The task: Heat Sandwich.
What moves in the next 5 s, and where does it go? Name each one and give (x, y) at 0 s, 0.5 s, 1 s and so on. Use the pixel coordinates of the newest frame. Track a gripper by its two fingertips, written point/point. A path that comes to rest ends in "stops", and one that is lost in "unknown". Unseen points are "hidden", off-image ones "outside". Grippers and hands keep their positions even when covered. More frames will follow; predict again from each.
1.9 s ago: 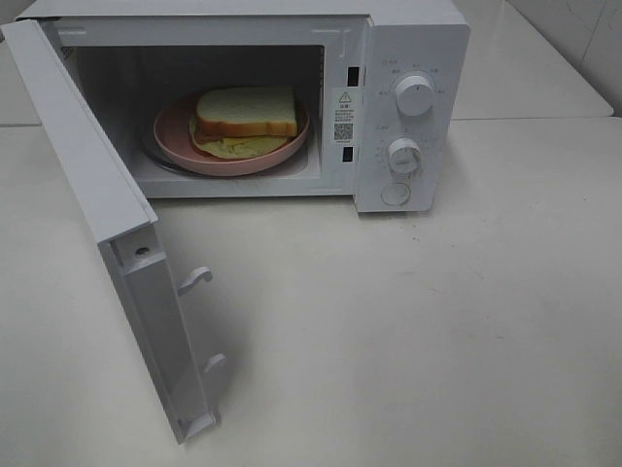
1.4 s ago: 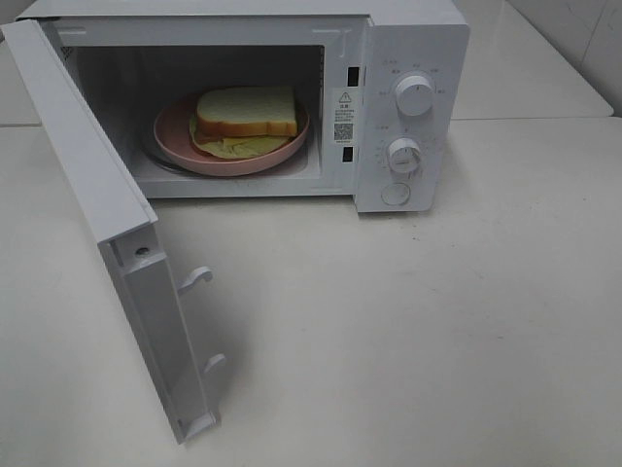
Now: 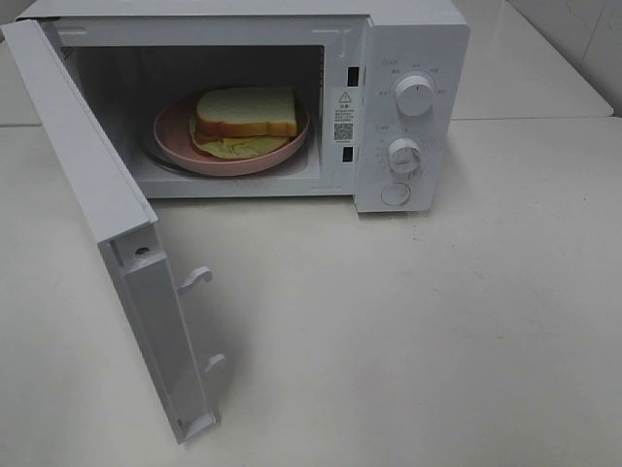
white microwave door: (102, 218) (102, 218) (102, 218) (102, 218) (102, 218) (102, 218) (102, 218) (102, 218) (111, 214) (154, 191) (190, 156)
left gripper: outside outside outside outside outside outside outside outside (62, 165)/(70, 175) (105, 154)/(115, 162) (174, 127)/(185, 133)

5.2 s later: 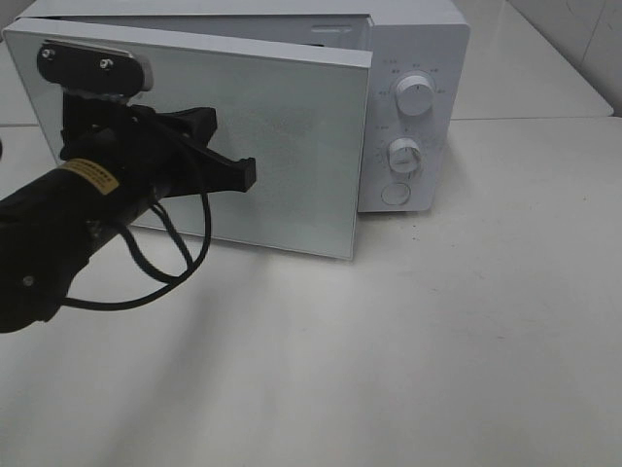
white microwave door: (198, 142) (201, 127) (201, 122) stops
left gripper: (200, 115)/(212, 120) (249, 96)/(260, 99) (285, 91)/(297, 94) (298, 96)/(310, 99) (297, 101)/(308, 104) (295, 106)/(306, 110) (321, 179)/(332, 187) (333, 240)/(341, 253) (248, 229)/(250, 244) outside outside

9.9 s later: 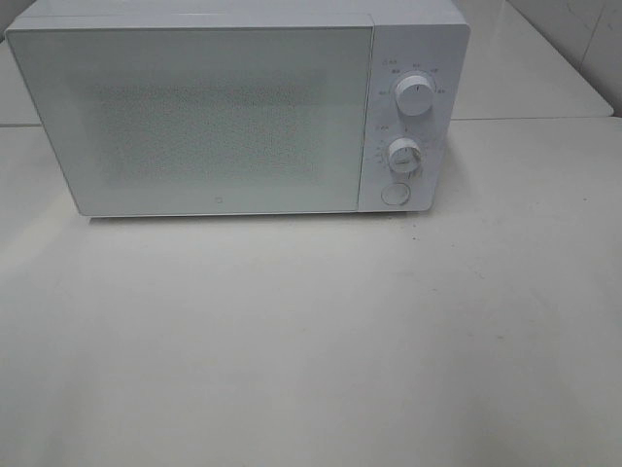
right gripper: outside outside (578, 125)/(618, 103) (525, 146)/(576, 133) (472, 167)/(534, 164) (431, 174)/(498, 176) (407, 160)/(468, 161) (400, 159)/(452, 159) (393, 157)/(435, 158) (388, 156)/(421, 157) (389, 153)/(420, 160)

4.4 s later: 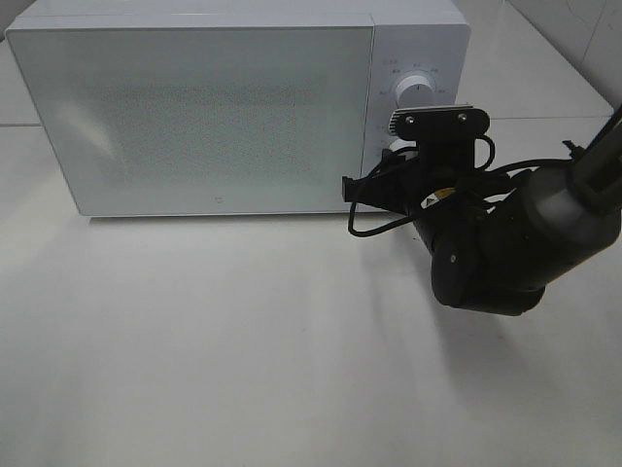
right gripper: (388, 157)/(422, 157) (389, 153)/(420, 160) (390, 150)/(419, 162) (392, 147)/(417, 165) (400, 143)/(408, 169) (408, 140)/(400, 171) (409, 140)/(398, 171) (409, 140)/(398, 171) (411, 139)/(400, 179) (414, 137)/(403, 189) (412, 147)/(406, 203)

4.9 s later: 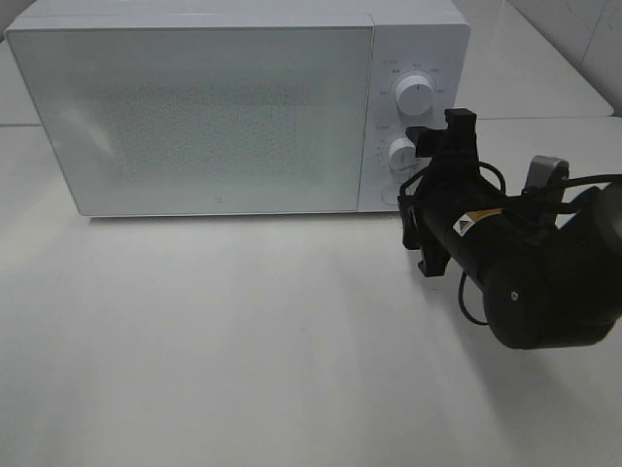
right gripper: (416, 135)/(404, 197) (396, 192)/(414, 230) (375, 248)/(423, 264) (368, 319)/(443, 306) outside outside outside outside outside outside outside

